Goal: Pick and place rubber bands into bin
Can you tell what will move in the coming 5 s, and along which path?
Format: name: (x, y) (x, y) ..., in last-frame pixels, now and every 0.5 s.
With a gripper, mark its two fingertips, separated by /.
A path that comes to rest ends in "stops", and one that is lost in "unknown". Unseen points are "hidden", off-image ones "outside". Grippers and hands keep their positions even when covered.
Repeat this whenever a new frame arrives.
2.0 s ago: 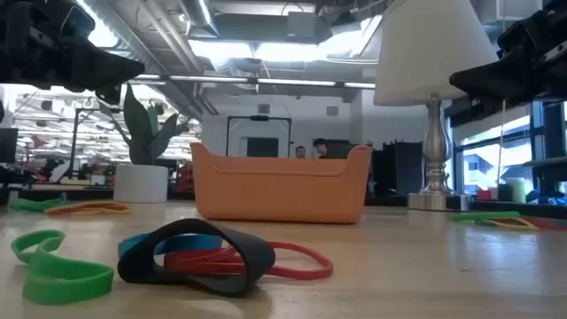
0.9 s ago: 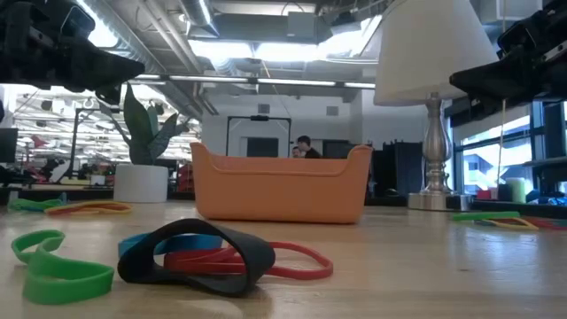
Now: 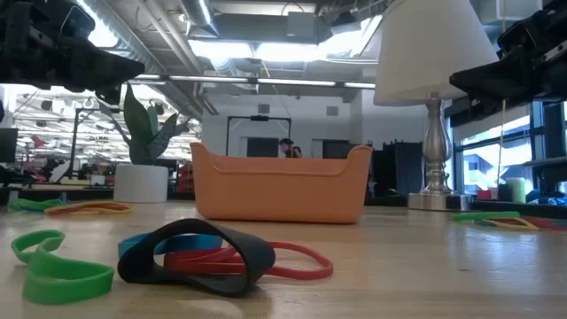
robot's left gripper: (143, 69)/(143, 69) (143, 69)/(143, 69) (143, 69)/(143, 69) (143, 69)/(143, 69) (143, 40)/(143, 40) (180, 18)/(180, 17) (189, 39)/(189, 39) (108, 105)/(108, 105) (54, 144)/(54, 143) (51, 171)/(45, 171) (24, 207)/(16, 211)

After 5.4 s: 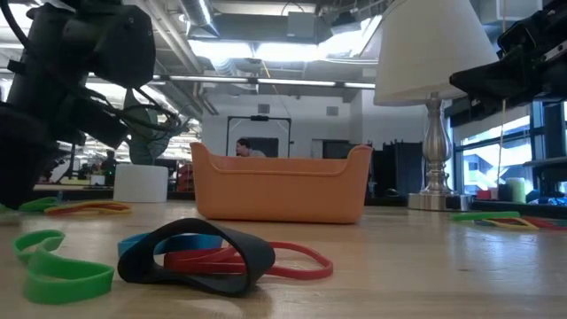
green rubber band: (28, 206) (41, 180) (79, 132) hidden hidden hidden hidden hidden hidden hidden hidden
robot's left gripper: (4, 211)/(4, 211) (7, 175)/(7, 175) (80, 114)/(80, 114) (202, 74)/(202, 74) (292, 128)/(292, 128) (295, 190)/(296, 190) (295, 179)/(301, 179) (320, 106)/(323, 103) (305, 57)/(305, 56) (264, 73)/(264, 73) (175, 96)/(175, 96)
robot's right gripper: (452, 79)/(450, 80) (452, 79)/(450, 80) (452, 78)/(450, 80) (452, 79)/(450, 80) (452, 79)/(450, 80) (452, 79)/(450, 80) (452, 79)/(450, 80) (452, 78)/(450, 80) (452, 78)/(450, 80) (452, 62)/(452, 62) (386, 32)/(386, 32)

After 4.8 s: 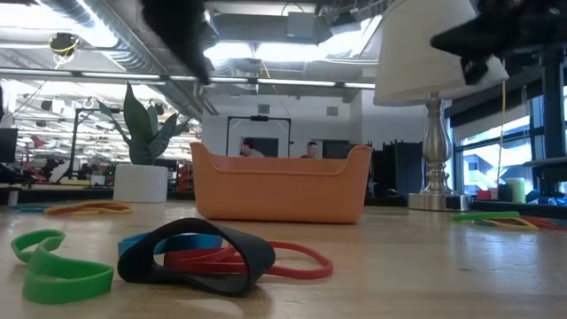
robot's left gripper: (202, 88)/(202, 88) (161, 108)/(161, 108) (155, 110)/(154, 110) (143, 108)/(142, 108) (144, 109)/(144, 109) (144, 109)/(144, 109) (147, 109)/(147, 109) (149, 110)/(149, 109) stops
robot's right gripper: (424, 41)/(424, 41) (306, 54)/(306, 54) (236, 101)/(237, 102) (256, 169)/(266, 171) (262, 191)/(274, 193) (273, 201)/(281, 201) (287, 202)/(288, 202) (285, 187)/(286, 187) (291, 191)/(301, 190) (301, 201)/(314, 200) (306, 202)/(319, 199)

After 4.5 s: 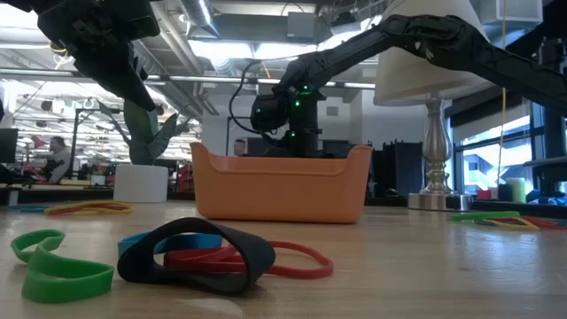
robot's right gripper: (301, 201)/(314, 200) (306, 202)/(319, 199) (314, 210)/(324, 208) (316, 209)/(317, 209) (307, 194)/(309, 194) (309, 193)/(309, 193) (310, 188)/(310, 188) (309, 141)/(309, 141) (306, 128)/(306, 128) (307, 127)/(307, 127) (289, 127)/(289, 127)

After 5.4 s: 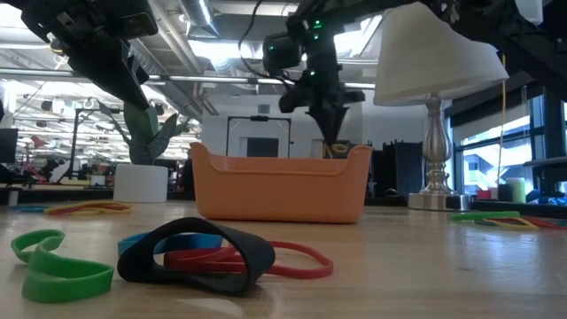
robot's right gripper: (328, 147)/(328, 147) (320, 167)/(321, 167) (323, 171)/(329, 169) (314, 173)/(325, 171) (302, 173)/(320, 172) (280, 168)/(301, 173) (289, 172)/(308, 172) (296, 173)/(312, 172) (310, 178)/(323, 177) (317, 207)/(331, 204) (305, 206)/(319, 204)

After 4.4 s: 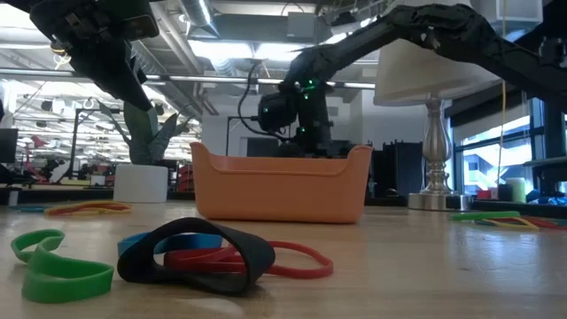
thin red rubber band: hidden hidden hidden hidden hidden (309, 174) (317, 133) (313, 106) (294, 116) hidden hidden
robot's right gripper: (318, 202)/(331, 200) (309, 208)/(323, 206) (295, 201)/(310, 201) (302, 216)/(316, 214) (308, 213)/(309, 213) (306, 160)/(306, 160) (311, 95)/(311, 95) (300, 62)/(300, 62) (285, 59)/(285, 59) (267, 147)/(267, 147) (278, 197)/(279, 197)

